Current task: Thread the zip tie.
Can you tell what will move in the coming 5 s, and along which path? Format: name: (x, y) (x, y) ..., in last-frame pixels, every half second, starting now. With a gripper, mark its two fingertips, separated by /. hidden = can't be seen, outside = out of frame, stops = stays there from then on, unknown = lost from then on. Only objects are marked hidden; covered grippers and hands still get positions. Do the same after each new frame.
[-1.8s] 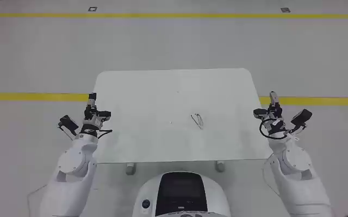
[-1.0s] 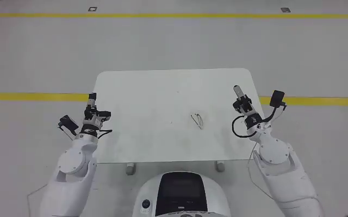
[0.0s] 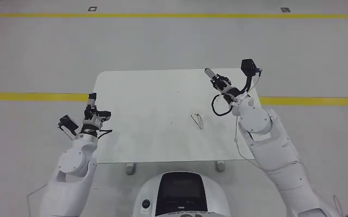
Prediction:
robot's right gripper: (205, 69)/(220, 82) (209, 69)/(228, 80) (207, 78)/(234, 80) (203, 101)/(232, 92) (197, 104)/(224, 94) (187, 106)/(214, 97) (178, 120)/(203, 109) (177, 121)/(203, 111) (177, 121)/(202, 112) (178, 121)/(203, 114) (180, 117)/(205, 112)

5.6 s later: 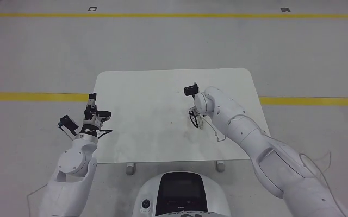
black zip tie: (196, 122) (196, 122) (196, 122) (196, 122) (196, 122) (196, 122) (196, 122) (196, 119) (192, 117) (184, 113) (184, 110)
robot's right gripper: (188, 115)/(203, 111) (188, 121)/(198, 118) (187, 121)/(197, 117) (190, 121)/(195, 120) (190, 121)/(195, 120) (193, 122)/(193, 121) (192, 119)/(192, 119) (193, 116)/(193, 116) (191, 114)/(191, 114) (182, 111)/(182, 111) (182, 108)/(182, 108)

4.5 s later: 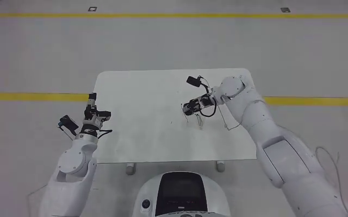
black zip tie: (184, 113) (184, 110) (184, 107) (185, 104) (185, 101) (183, 97) (182, 92) (182, 87) (182, 86) (179, 87) (175, 87)
robot's left gripper: (105, 113)/(92, 94) (105, 113)/(92, 94) (105, 113)/(92, 94) (105, 113)/(92, 94) (105, 113)/(92, 94) (105, 113)/(92, 94) (105, 113)/(92, 94) (105, 113)/(92, 94) (131, 119)/(109, 96) (137, 116)/(115, 92) (150, 117)/(128, 90)
robot's right gripper: (182, 111)/(182, 111) (182, 108)/(182, 108) (185, 104)/(185, 104) (184, 101)/(184, 101) (185, 97)/(185, 97) (183, 95)/(183, 96) (182, 90)/(182, 90) (183, 81)/(183, 81) (182, 83)/(182, 83) (179, 83)/(179, 83) (175, 83)/(175, 83)

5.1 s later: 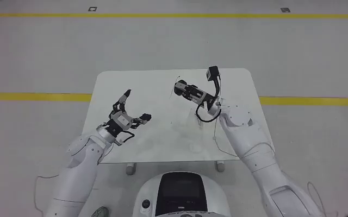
black zip tie: (175, 87) (167, 88) (166, 88) (166, 89) (165, 89) (166, 89) (167, 89) (166, 89) (163, 90) (160, 91) (153, 103)
robot's left gripper: (151, 117)/(128, 90) (165, 114)/(143, 86) (168, 111)/(145, 84) (169, 109)/(142, 82) (167, 103)/(148, 84) (167, 101)/(155, 87) (167, 97)/(159, 88) (167, 95)/(161, 88) (164, 92)/(164, 92) (159, 92)/(158, 92) (152, 103)/(151, 103)
robot's right gripper: (175, 84)/(175, 84) (168, 85)/(168, 85) (167, 85)/(167, 85) (167, 86)/(167, 86) (166, 86)/(166, 86) (167, 85)/(167, 85) (168, 85)/(168, 85) (168, 86)/(168, 86) (170, 83)/(171, 85) (176, 81)/(176, 89) (178, 80)/(176, 102)

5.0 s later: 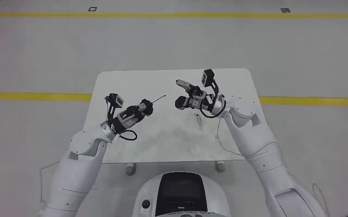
black zip tie: (153, 103) (149, 104) (144, 110) (144, 112) (143, 116) stops
robot's left gripper: (152, 103)/(151, 103) (148, 105)/(148, 105) (142, 108)/(142, 108) (142, 112)/(142, 112) (142, 115)/(142, 115) stops
robot's right gripper: (178, 80)/(176, 102) (173, 79)/(170, 106) (167, 83)/(166, 113) (164, 88)/(164, 114) (166, 91)/(164, 116) (166, 94)/(164, 117) (162, 100)/(160, 116) (159, 105)/(158, 114) (157, 110)/(157, 115) (157, 112)/(157, 113) (158, 111)/(158, 111)

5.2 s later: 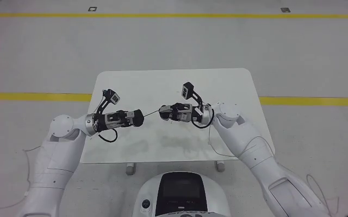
black zip tie: (145, 116) (144, 116) (143, 115) (141, 114) (139, 115) (137, 116) (136, 117) (134, 118) (133, 119) (129, 117) (119, 111)
robot's left gripper: (143, 117)/(141, 113) (141, 121)/(134, 110) (146, 121)/(135, 109) (148, 121)/(135, 107) (149, 118)/(142, 109) (148, 114)/(146, 111) (148, 115)/(146, 113) (147, 115)/(147, 115) (144, 116)/(144, 116) (139, 110)/(139, 110) (128, 105)/(128, 105)
robot's right gripper: (159, 110)/(159, 110) (160, 108)/(160, 108) (157, 108)/(157, 109) (155, 110)/(154, 110) (153, 110)/(153, 111) (152, 112)/(152, 113) (149, 114)/(149, 115) (149, 115)/(149, 116) (165, 97)/(162, 115) (168, 95)/(166, 114) (165, 99)/(178, 109)

